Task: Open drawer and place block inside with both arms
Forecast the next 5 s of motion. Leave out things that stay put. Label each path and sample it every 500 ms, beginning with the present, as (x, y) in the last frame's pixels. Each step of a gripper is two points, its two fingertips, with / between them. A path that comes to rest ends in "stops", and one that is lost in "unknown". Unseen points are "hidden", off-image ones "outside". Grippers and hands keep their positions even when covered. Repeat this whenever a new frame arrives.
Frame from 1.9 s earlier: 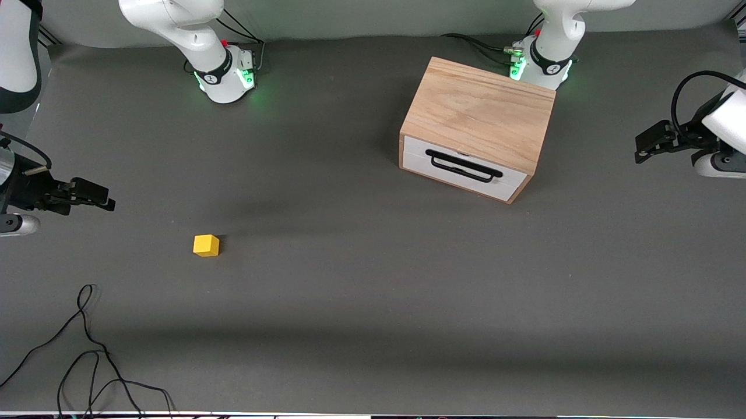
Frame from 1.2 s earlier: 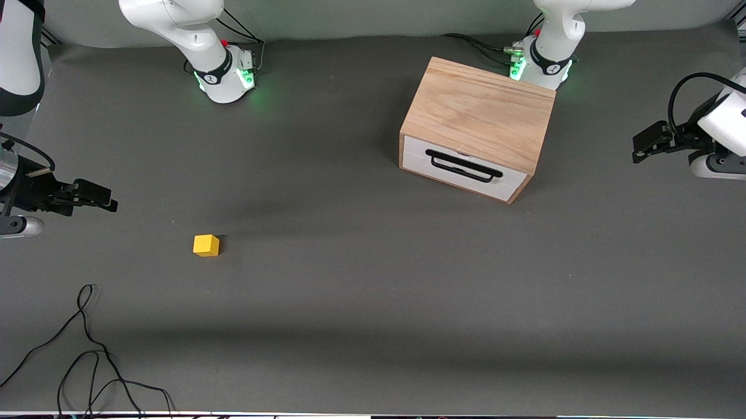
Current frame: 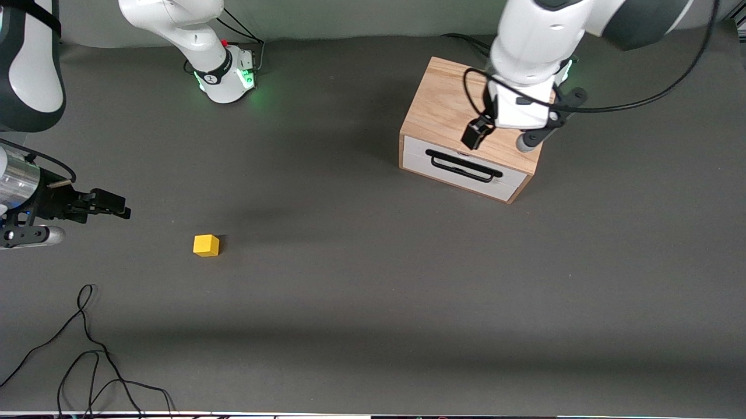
white-fronted wooden drawer with black handle: (472, 147) (472, 147) (472, 147) (472, 147) (472, 147) (472, 147) (471, 148) (469, 152) (464, 161) (460, 170) (457, 179)
robot's left gripper: (475, 145)/(507, 116) (460, 157)/(484, 124) (457, 191)/(477, 159) (452, 197)/(470, 166) (450, 199)/(467, 170) (450, 200)/(465, 171) (450, 203)/(465, 174) (445, 211)/(461, 181) (441, 223)/(456, 193) (437, 234)/(451, 204) (431, 248)/(445, 217)
robot's right gripper: (88, 218)/(127, 215) (97, 223)/(135, 219) (105, 227)/(143, 224) (117, 231)/(153, 228) (124, 233)/(160, 230) stops

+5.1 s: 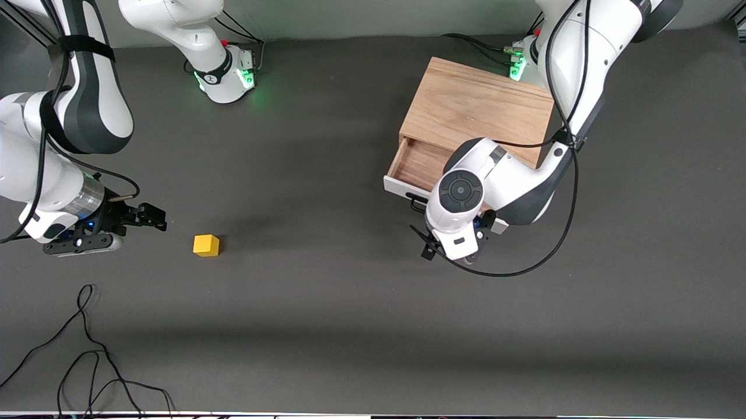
yellow block: (206, 246) (206, 246) (206, 246) (206, 246) (206, 246) (206, 246) (206, 246) (206, 246) (206, 246) (228, 234) (269, 211)
robot's left gripper: (430, 249)/(444, 219) (428, 252)/(442, 221) (425, 262)/(439, 231) (465, 258)/(483, 222) (552, 208)/(586, 177) (600, 173)/(645, 157) (633, 160)/(684, 156) (645, 168)/(696, 164) (643, 169)/(695, 168) (641, 170)/(693, 171) (644, 173)/(697, 174)
robot's right gripper: (126, 232)/(163, 227) (124, 232)/(161, 227) (121, 230)/(159, 226) (120, 230)/(158, 226) (119, 231)/(157, 226) (140, 226)/(180, 222) (154, 245)/(191, 246) (171, 247)/(201, 251) (181, 245)/(210, 248) (189, 246)/(216, 248) (205, 247)/(222, 248)

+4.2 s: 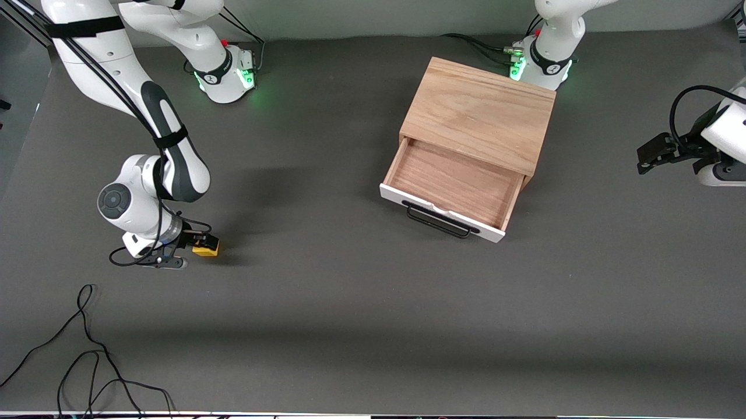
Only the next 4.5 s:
yellow block: (206, 246) (247, 223) (288, 201) (329, 178) hidden hidden hidden hidden hidden (428, 178)
robot's right gripper: (185, 245)/(213, 247) (196, 248)/(214, 249) (210, 241)/(228, 243) (314, 177)/(337, 181) (405, 185)/(426, 190) (416, 180)/(435, 186) (415, 178)/(437, 186) (399, 172)/(435, 185) (235, 215)/(273, 227) (92, 217)/(127, 226)

